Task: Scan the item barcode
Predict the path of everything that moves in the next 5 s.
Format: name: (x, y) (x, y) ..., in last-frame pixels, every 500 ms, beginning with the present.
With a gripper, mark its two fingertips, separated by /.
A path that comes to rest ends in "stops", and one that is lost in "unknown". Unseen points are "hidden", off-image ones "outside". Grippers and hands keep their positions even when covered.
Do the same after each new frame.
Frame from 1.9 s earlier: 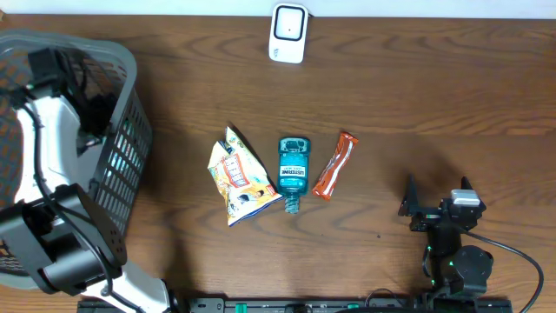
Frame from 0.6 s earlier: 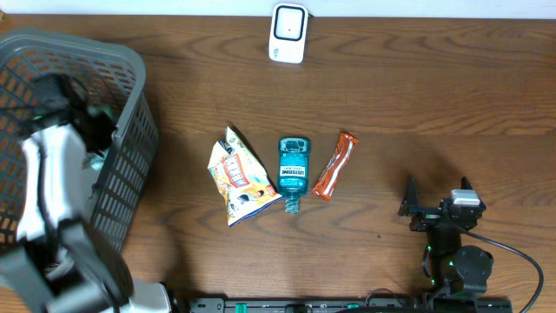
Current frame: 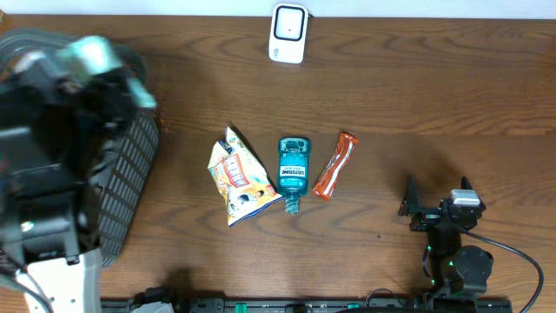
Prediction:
mint green packet: (106, 75) (292, 99) (347, 157) (365, 177) stops
robot's left gripper: (116, 83)/(134, 70) (287, 106)/(306, 104) (349, 157)/(367, 163) (345, 162)/(362, 169) (299, 165)/(327, 176) (237, 101)/(281, 105) (66, 42)/(129, 24) outside/(41, 65) (17, 133)/(50, 92) (24, 134)/(57, 94) (51, 145)/(82, 112)

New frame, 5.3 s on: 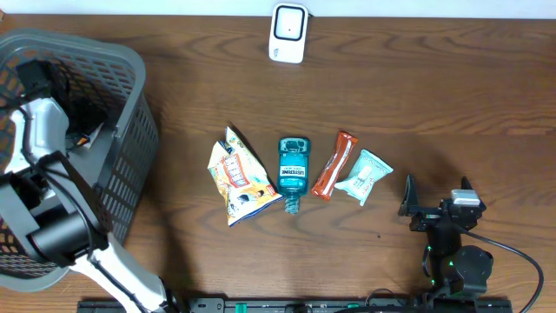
small orange pack: (83, 130) hidden hidden hidden (108, 71) (250, 110) hidden (251, 131) stops
robot's left gripper: (65, 151)/(94, 121) (79, 132)/(81, 131) (70, 132)/(71, 131) (32, 110)/(34, 108) (101, 77)/(103, 76) (254, 79)/(255, 79) (318, 111)/(319, 110) (275, 97)/(316, 102) (155, 2)/(233, 11) (92, 42)/(181, 47) (18, 103)/(109, 92)

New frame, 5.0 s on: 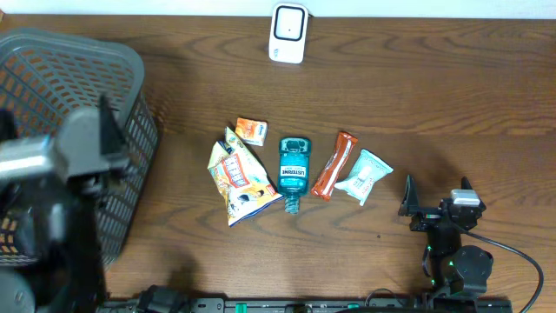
robot's left gripper: (18, 103)/(109, 92) outside/(79, 209) outside/(95, 293) outside outside outside/(69, 284) (50, 204)/(115, 193) (88, 188)/(140, 175) (115, 189)/(162, 177) (126, 204)/(170, 192) (137, 234)/(179, 221)

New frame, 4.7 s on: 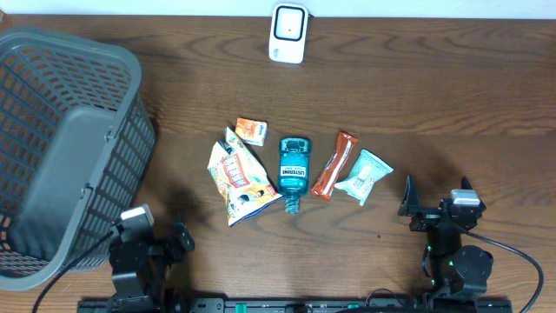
robot's right gripper: (412, 176)/(461, 178) (416, 168)/(467, 167) (403, 148)/(449, 143) (378, 136)/(413, 136) (356, 145)/(392, 150) (352, 121)/(395, 123) (352, 127)/(395, 131) (338, 121)/(381, 123) (306, 129)/(347, 127) (275, 154)/(314, 153) (271, 160)/(306, 159)

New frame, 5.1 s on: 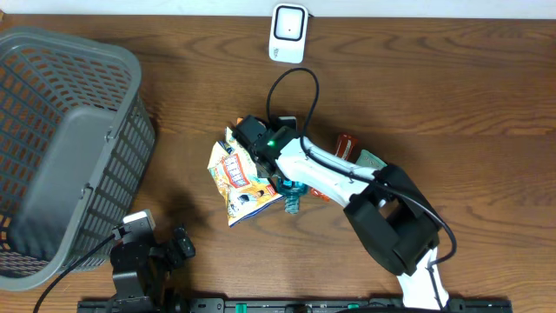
teal mouthwash bottle: (294, 172) (293, 175) (292, 178) (291, 181) (288, 184) (286, 185) (290, 178) (318, 163) stops
red snack bar: (335, 166) (335, 166) (335, 166) (335, 166) (335, 166) (335, 166) (335, 166) (346, 156) stops
robot's right gripper: (273, 162)/(307, 160) (282, 162)/(303, 162) (281, 171)/(301, 167) (271, 184)/(288, 177) (273, 185)/(288, 181) (274, 179)/(288, 175) (283, 171)/(291, 169) (308, 156)/(323, 152) (306, 158)/(324, 153) (298, 151)/(321, 145) (292, 146)/(314, 140)

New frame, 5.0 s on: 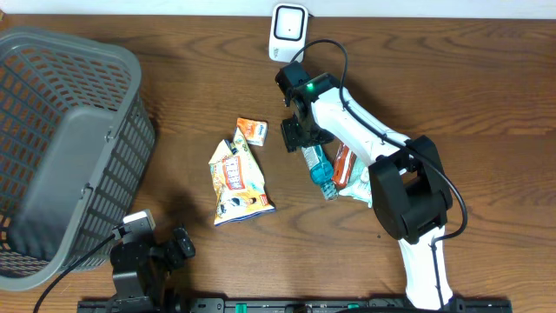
teal mouthwash bottle: (317, 162) (314, 162) (314, 162) (312, 160) (309, 151) (321, 150) (317, 153) (308, 149) (302, 152) (288, 156) (285, 161)
robot's right gripper: (292, 146)/(314, 140) (284, 142)/(319, 135) (286, 144)/(324, 137) (294, 147)/(321, 142) (298, 152)/(304, 151) (314, 149)/(322, 147) (304, 162)/(331, 156) (306, 161)/(314, 160) (299, 164)/(308, 162) (290, 171)/(296, 168) (289, 183)/(296, 177)

